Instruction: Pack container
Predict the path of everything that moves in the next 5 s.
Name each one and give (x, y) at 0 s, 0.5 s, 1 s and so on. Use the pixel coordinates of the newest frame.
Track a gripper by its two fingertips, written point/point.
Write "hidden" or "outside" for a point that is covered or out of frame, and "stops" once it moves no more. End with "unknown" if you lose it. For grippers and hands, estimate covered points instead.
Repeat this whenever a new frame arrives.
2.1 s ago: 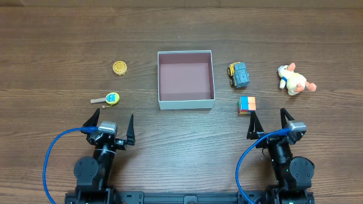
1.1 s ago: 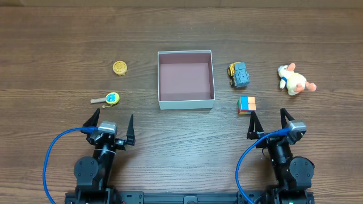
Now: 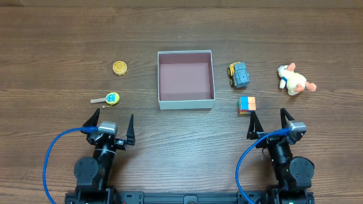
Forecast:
right gripper: (252, 111)/(282, 108) (252, 111)/(282, 108) (251, 111)/(281, 108) (244, 117)/(273, 107) (254, 108)/(287, 101) (256, 94)/(290, 94) (251, 73)/(283, 76) (251, 66)/(280, 67) (246, 64)/(273, 65) (237, 72)/(262, 71) (234, 74)/(260, 72)

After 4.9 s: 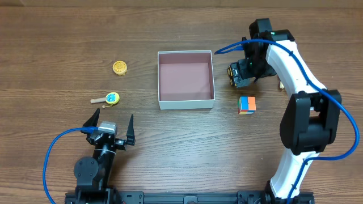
blue and yellow toy truck: (239, 75) (239, 75) (239, 75) (239, 75) (239, 74) (239, 74) (240, 66) (242, 57) (208, 59) (199, 58) (196, 61)
right gripper: (234, 74)/(260, 72) (233, 74)/(259, 72) (233, 73)/(257, 71) (234, 74)/(254, 73) (235, 74)/(252, 72) (235, 73)/(250, 72) (236, 65)/(251, 64) (238, 56)/(252, 54) (202, 58)/(218, 57) (191, 59)/(208, 58) (189, 61)/(205, 60)

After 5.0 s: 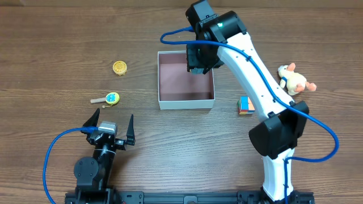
blue and yellow toy truck: (196, 61) (195, 65) (196, 68) (199, 69) (199, 69) (199, 70) (195, 76) stops
right gripper: (189, 61)/(205, 60) (188, 64)/(204, 63) (189, 67)/(205, 66) (191, 68)/(207, 67) (191, 69)/(207, 68) (191, 69)/(207, 68) (189, 69)/(210, 67) (188, 62)/(212, 62) (255, 18)/(285, 22) (272, 43)/(298, 49) (289, 68)/(310, 77)

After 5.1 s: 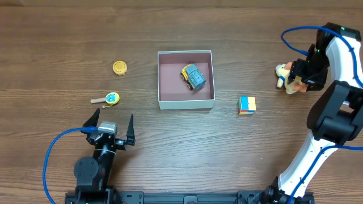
cream plush animal: (293, 79) (290, 79) (278, 50) (210, 57) (187, 71) (189, 83) (191, 92) stops
right gripper: (292, 73)/(313, 83) (296, 73)/(306, 81) (284, 45)/(294, 53) (218, 55)/(227, 60) (198, 58)/(213, 61) (207, 52)/(230, 53) (216, 50)/(245, 49) (229, 66)/(258, 68) (242, 83)/(271, 86) (243, 94)/(271, 97) (239, 99)/(266, 101)

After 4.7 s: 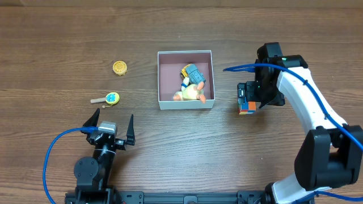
multicolored puzzle cube: (247, 105) (247, 105) (247, 105) (248, 104) (249, 91) (239, 75) (182, 68) hidden (172, 77) stops
right gripper: (241, 95)/(269, 98) (238, 102)/(264, 104) (240, 101)/(261, 103) (242, 101)/(259, 103) (245, 87)/(261, 89) (235, 69)/(252, 71) (177, 68)/(193, 66) (172, 79)/(187, 74) (171, 80)/(192, 74) (231, 35)/(263, 35) (246, 49)/(277, 52)

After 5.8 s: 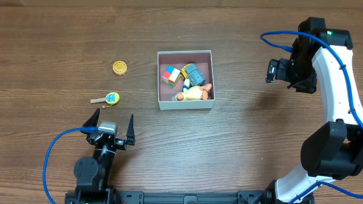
left gripper: (99, 108)/(132, 114) (105, 108)/(137, 117) (111, 108)/(143, 120) (104, 109)/(139, 122) (98, 94)/(132, 100) (91, 79)/(126, 79) (94, 72)/(127, 70) (98, 66)/(128, 63) (101, 65)/(129, 62) (103, 66)/(129, 63) (104, 66)/(129, 63)
right gripper: (270, 72)/(299, 80) (273, 70)/(301, 78) (275, 68)/(303, 75) stops

